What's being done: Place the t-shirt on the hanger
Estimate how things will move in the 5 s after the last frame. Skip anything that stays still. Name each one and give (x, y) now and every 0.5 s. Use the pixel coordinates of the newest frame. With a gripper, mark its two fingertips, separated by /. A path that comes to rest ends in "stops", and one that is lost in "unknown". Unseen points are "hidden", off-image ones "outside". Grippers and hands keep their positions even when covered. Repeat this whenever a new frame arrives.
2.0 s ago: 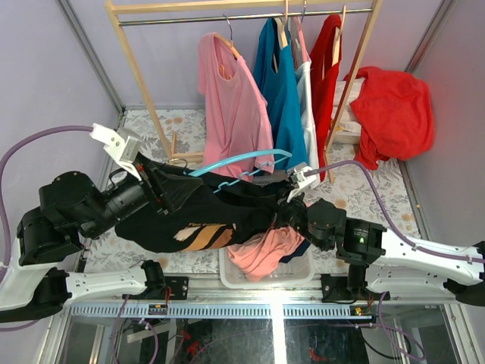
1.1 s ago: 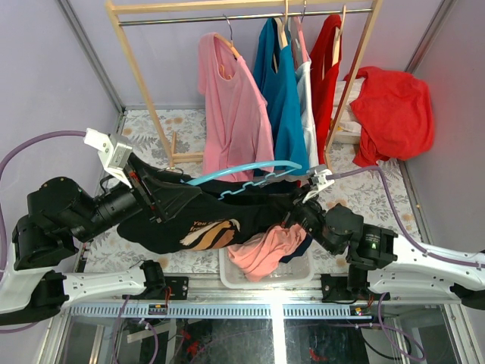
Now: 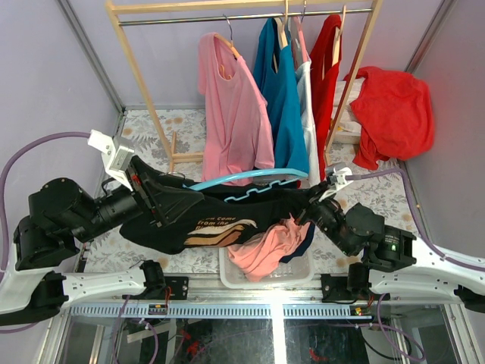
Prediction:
black printed t-shirt: (211, 212) (219, 213) (226, 213) (227, 214) (228, 215) (230, 215) (233, 215) (238, 216) (253, 222) (263, 225) (262, 228)
light blue hanger: (209, 201) (218, 200) (227, 199) (230, 202) (234, 206) (237, 205) (239, 205) (244, 206) (259, 212) (269, 215) (267, 217)
robot's left gripper: (198, 181)/(204, 190) (209, 183)/(216, 191) (216, 184)/(223, 191) (219, 188)/(227, 197) (224, 190)/(231, 198) (226, 189)/(234, 197) (229, 189)/(237, 197) (229, 189)/(237, 197) (229, 189)/(237, 196) (227, 202)/(227, 202) (227, 205)/(227, 205)
robot's right gripper: (280, 190)/(280, 190) (300, 185)/(300, 185) (310, 186)/(310, 186) (304, 188)/(304, 188) (308, 185)/(308, 185) (318, 187)/(318, 187) (326, 188)/(326, 188) (328, 185)/(328, 185) (331, 183)/(331, 183) (346, 174)/(346, 174) (336, 185)/(336, 185)

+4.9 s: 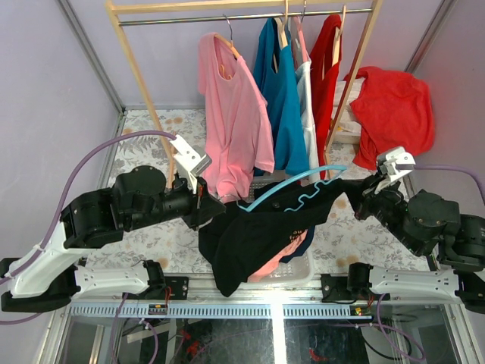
black printed t-shirt: (262, 227) (261, 230) (259, 233) (259, 236) (258, 239) (258, 242) (260, 243) (261, 244) (264, 251) stops
light blue hanger: (268, 217) (266, 219) (264, 221) (265, 225) (266, 230) (268, 234) (271, 236) (273, 236) (278, 244) stops
robot's left gripper: (227, 205)/(227, 205) (226, 208)/(226, 208) (230, 215)/(230, 215) (231, 219)/(231, 219) (230, 226)/(230, 226) (235, 231)/(235, 231) (237, 236)/(237, 236) (237, 239)/(237, 239) (240, 243)/(240, 243) (234, 237)/(241, 243) (230, 232)/(241, 240)
robot's right gripper: (337, 180)/(337, 180) (332, 193)/(332, 193) (329, 185)/(329, 185) (326, 183)/(326, 183) (326, 179)/(326, 179) (334, 181)/(334, 181) (334, 181)/(334, 181) (332, 179)/(332, 179) (327, 197)/(327, 197) (319, 206)/(319, 206) (320, 206)/(320, 206)

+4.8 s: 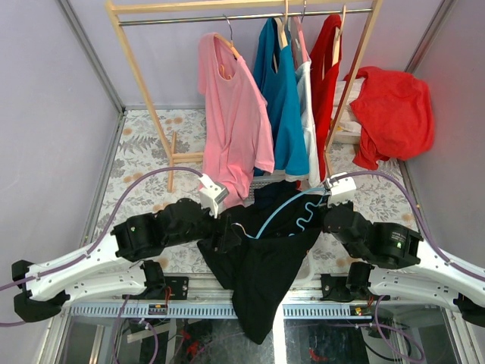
robot's left gripper: (231, 232)/(242, 240) (223, 228)/(234, 235) (230, 242)/(240, 249) (237, 250)/(246, 256) (247, 252)/(256, 258) (230, 244)/(238, 249) (221, 242)/(232, 247) (231, 239)/(242, 245) (241, 240)/(251, 247) (251, 242)/(259, 250) (256, 245)/(264, 253)

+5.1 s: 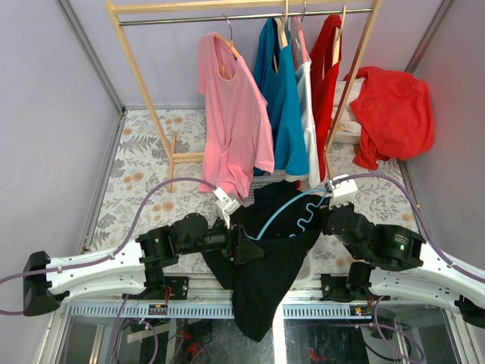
black printed t-shirt: (263, 253) (263, 253) (263, 252) (259, 251) (255, 247) (255, 245) (255, 245) (255, 239) (257, 228) (254, 216) (249, 217)
light blue hanger: (277, 243) (278, 243) (280, 243) (272, 243) (258, 241) (253, 240) (253, 241) (256, 235) (259, 222) (257, 209) (251, 207)
robot's left gripper: (256, 245)/(265, 254) (261, 246)/(265, 251) (266, 247)/(267, 248) (258, 243)/(259, 245) (238, 242)/(239, 244) (233, 243)/(235, 245) (233, 243)/(234, 246) (237, 246)/(239, 248) (242, 241)/(243, 243) (240, 196)/(242, 198) (224, 153)/(227, 156)
robot's right gripper: (319, 208)/(319, 208) (318, 208)/(318, 208) (318, 209)/(318, 209) (316, 208)/(316, 208) (306, 201)/(306, 201) (307, 189)/(307, 189) (316, 188)/(316, 188) (320, 183)/(320, 183) (320, 174)/(320, 174) (302, 141)/(302, 141) (295, 128)/(295, 128)

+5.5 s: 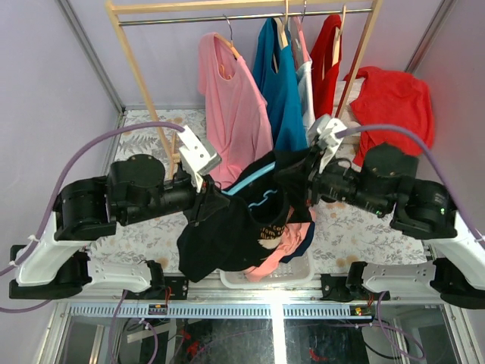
black printed t-shirt: (244, 218) (241, 238) (242, 245) (240, 246) (239, 247) (238, 249) (237, 251) (237, 252) (237, 252) (238, 251) (246, 246)
light blue hanger: (246, 205) (244, 227) (243, 235) (238, 237) (238, 239) (236, 241) (234, 244) (232, 246) (233, 245) (234, 242) (236, 229)
robot's left gripper: (229, 193)/(231, 196) (234, 220)/(235, 223) (228, 229)/(230, 232) (222, 230)/(223, 233) (221, 232)/(223, 236) (220, 235)/(221, 239) (217, 237)/(218, 240) (216, 237)/(217, 241) (215, 238)/(217, 241) (220, 233)/(221, 236) (218, 203)/(226, 215)
robot's right gripper: (272, 175)/(272, 175) (264, 217)/(268, 208) (272, 205)/(278, 191) (278, 209)/(288, 191) (274, 218)/(286, 192) (272, 223)/(283, 195) (263, 227)/(271, 200) (264, 225)/(266, 212) (260, 227)/(261, 216) (254, 229)/(254, 224) (267, 218)/(268, 215)

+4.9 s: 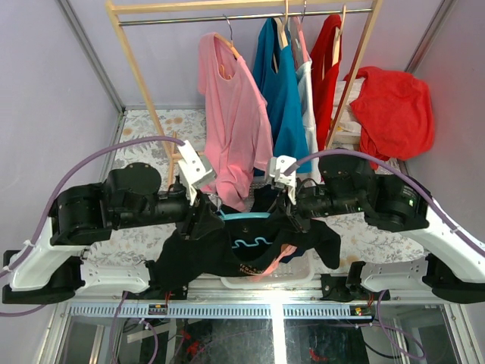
black printed t-shirt: (242, 249) (262, 232) (277, 219) (282, 206) (276, 192) (268, 192) (267, 197) (275, 200) (280, 203) stops
light blue hanger: (235, 232) (258, 208) (277, 191) (283, 178) (282, 165) (273, 163) (268, 166) (277, 169) (281, 173) stops
robot's left gripper: (221, 210)/(227, 221) (202, 188)/(212, 201) (192, 188)/(205, 199) (188, 174)/(203, 185) (171, 167)/(188, 176) (152, 143)/(171, 149) (155, 141)/(158, 142) (183, 159)/(201, 169) (188, 159)/(188, 159) (182, 159)/(199, 169) (196, 163)/(196, 163)
robot's right gripper: (262, 221)/(262, 217) (286, 205)/(288, 201) (314, 195)/(316, 192) (312, 186)/(315, 182) (321, 173)/(323, 169) (309, 151)/(311, 146) (312, 174)/(314, 170) (316, 174)/(318, 170) (316, 179)/(318, 175) stops

